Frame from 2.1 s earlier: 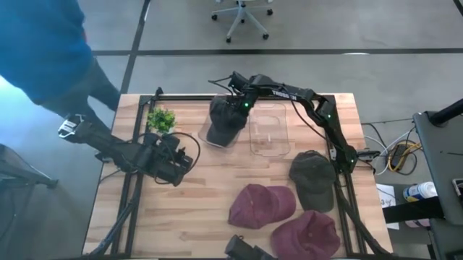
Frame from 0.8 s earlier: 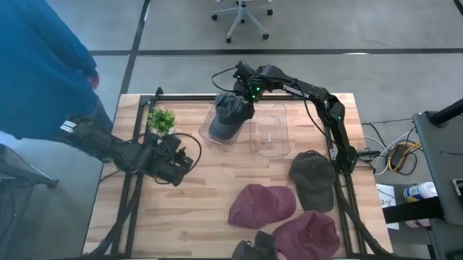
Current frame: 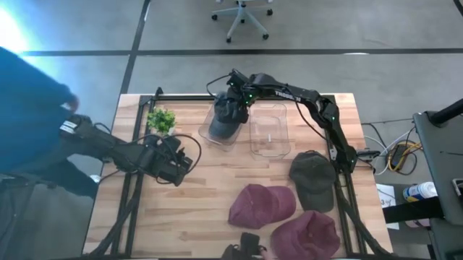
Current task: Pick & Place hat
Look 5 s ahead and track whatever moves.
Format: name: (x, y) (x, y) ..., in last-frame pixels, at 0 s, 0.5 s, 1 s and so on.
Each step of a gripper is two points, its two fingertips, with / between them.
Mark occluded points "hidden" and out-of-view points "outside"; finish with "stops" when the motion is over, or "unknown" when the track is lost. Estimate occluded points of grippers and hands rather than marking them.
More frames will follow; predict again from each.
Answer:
folded black cap: (227, 117) (228, 118) (229, 120) (229, 122) (229, 126) (233, 129) (233, 129) (239, 131) stops
clear plastic container: (221, 126) (223, 126) (225, 126) (225, 127) (226, 128) (231, 130) (231, 130) (237, 131) stops
clear plastic container: (269, 130) (270, 131) (272, 131) (272, 131) (272, 131) (273, 131) (273, 131) (278, 131) stops
robot's left gripper: (178, 144)/(184, 148) (179, 144)/(185, 148) (180, 145)/(186, 148) (181, 146)/(187, 149) (181, 146)/(187, 150) (183, 146)/(189, 150) (184, 147)/(190, 150) (184, 147)/(190, 151) (185, 147)/(191, 151) (191, 149)/(196, 154) (203, 161)/(205, 167)
robot's right gripper: (236, 113)/(238, 105) (237, 119)/(238, 111) (243, 118)/(243, 109) (241, 113)/(241, 104) (239, 126)/(238, 118) (245, 128)/(244, 119) (249, 123)/(250, 112) (252, 130)/(252, 121) (250, 120)/(251, 110) (261, 134)/(263, 124) (284, 179)/(289, 170)

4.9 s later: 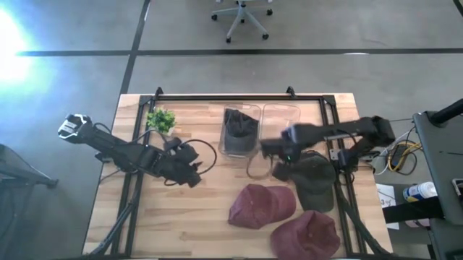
maroon cap: (261, 206) (261, 206) (261, 206) (259, 206) (252, 204) (246, 202) (238, 201) (239, 200) (239, 199) (242, 194) (249, 176)
dark grey cap: (313, 181) (313, 181) (313, 181) (311, 181) (303, 184) (293, 185) (284, 186) stops
robot's left gripper: (199, 156)/(202, 162) (214, 177)/(216, 183) (231, 190)/(232, 197) (235, 198)/(236, 204) (230, 196)/(231, 202) (235, 192)/(237, 198) (230, 192)/(232, 198) (235, 193)/(236, 199) (230, 192)/(232, 199) (206, 181)/(210, 186) (216, 172)/(221, 175)
robot's right gripper: (283, 169)/(288, 159) (285, 203)/(292, 196) (286, 205)/(294, 203) (288, 202)/(296, 199) (278, 201)/(284, 199) (270, 204)/(273, 202) (256, 204)/(258, 202) (250, 201)/(251, 200) (250, 198)/(250, 197) (262, 189)/(262, 189) (269, 185)/(269, 185)

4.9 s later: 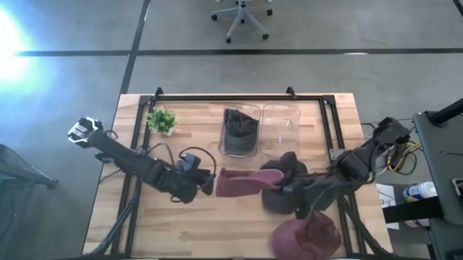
maroon cap: (247, 182) (256, 149) (246, 163) (240, 174) (237, 182) (238, 179) (234, 184) (230, 191) (231, 192) (241, 171) (253, 144)
robot's left gripper: (211, 171)/(216, 174) (218, 165)/(223, 168) (225, 146)/(229, 150) (235, 164)/(237, 169) (244, 178)/(245, 183) (238, 182)/(240, 187) (240, 180)/(242, 186) (240, 186)/(240, 193) (236, 185)/(237, 193) (227, 174)/(230, 185) (209, 153)/(212, 165)
robot's right gripper: (270, 187)/(270, 187) (279, 161)/(279, 160) (263, 180)/(263, 180) (257, 179)/(257, 179) (250, 183)/(250, 183) (250, 178)/(249, 178) (244, 185)/(244, 185) (244, 195)/(244, 195) (248, 199)/(248, 198) (251, 196)/(251, 195) (254, 175)/(254, 174)

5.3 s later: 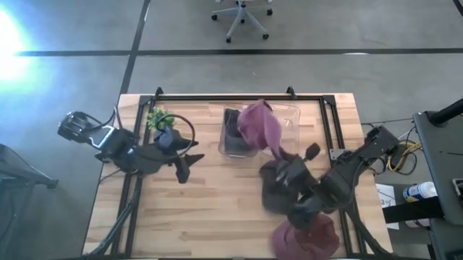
maroon cap: (260, 128) (271, 126) (281, 125) (286, 126) (282, 131) (279, 136) (280, 142) (280, 145) (280, 144) stops
robot's left gripper: (198, 143)/(204, 154) (205, 151)/(212, 160) (217, 147)/(224, 157) (218, 148)/(224, 158) (217, 149)/(223, 160) (216, 153)/(222, 164) (215, 153)/(221, 163) (214, 153)/(221, 162) (214, 152)/(220, 160) stops
robot's right gripper: (271, 145)/(273, 144) (275, 127)/(275, 127) (295, 114)/(296, 114) (290, 119)/(290, 119) (282, 128)/(284, 129) (270, 131)/(276, 132) (280, 155)/(286, 151) (289, 138)/(289, 131) (291, 144)/(288, 138) (293, 152)/(290, 146) (297, 145)/(293, 140)

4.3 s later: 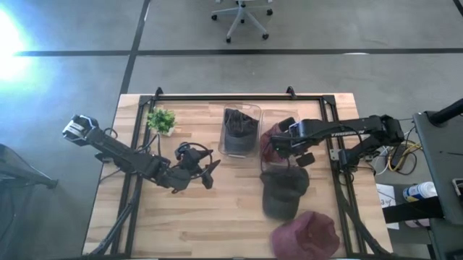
folded black cap: (240, 132) (239, 132) (238, 132) (237, 131) (234, 130) (234, 130) (234, 130) (233, 130) (232, 130) (231, 130) (227, 129)
clear plastic container: (240, 131) (239, 130) (238, 130) (236, 129) (233, 129) (233, 129) (233, 129) (232, 129) (231, 129) (230, 128) (226, 127)
clear plastic container: (280, 137) (278, 137) (277, 137) (280, 134) (285, 130) (287, 130) (292, 127) (288, 126) (286, 126) (283, 125) (276, 124)
maroon cap: (279, 143) (277, 142) (276, 142) (279, 137) (287, 131) (286, 127) (291, 130) (289, 130) (288, 129) (286, 129) (281, 128)
robot's right gripper: (294, 146)/(290, 140) (296, 146)/(292, 140) (279, 145)/(275, 140) (285, 143)/(283, 140) (300, 127)/(300, 127) (294, 122)/(294, 122) (292, 124)/(292, 124) (289, 125)/(289, 125) (271, 128)/(277, 124) (294, 129)/(298, 124) (275, 136)/(279, 133)

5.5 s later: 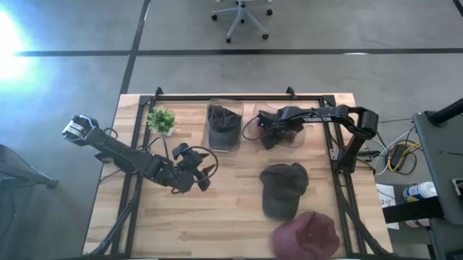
clear plastic container: (279, 126) (285, 128) (284, 129) (288, 127) (290, 127) (290, 128) (289, 136) (293, 146) stops
maroon cap: (283, 129) (287, 130) (284, 130) (292, 129) (294, 129) (293, 130) (289, 137) (293, 147) stops
robot's right gripper: (279, 141)/(283, 139) (282, 138)/(286, 136) (275, 122)/(280, 120) (282, 121)/(286, 119) (272, 109)/(277, 108) (277, 94)/(280, 94) (262, 122)/(264, 122) (271, 122)/(274, 121) (289, 129)/(292, 122) (291, 123)/(293, 117) (301, 132)/(302, 125)

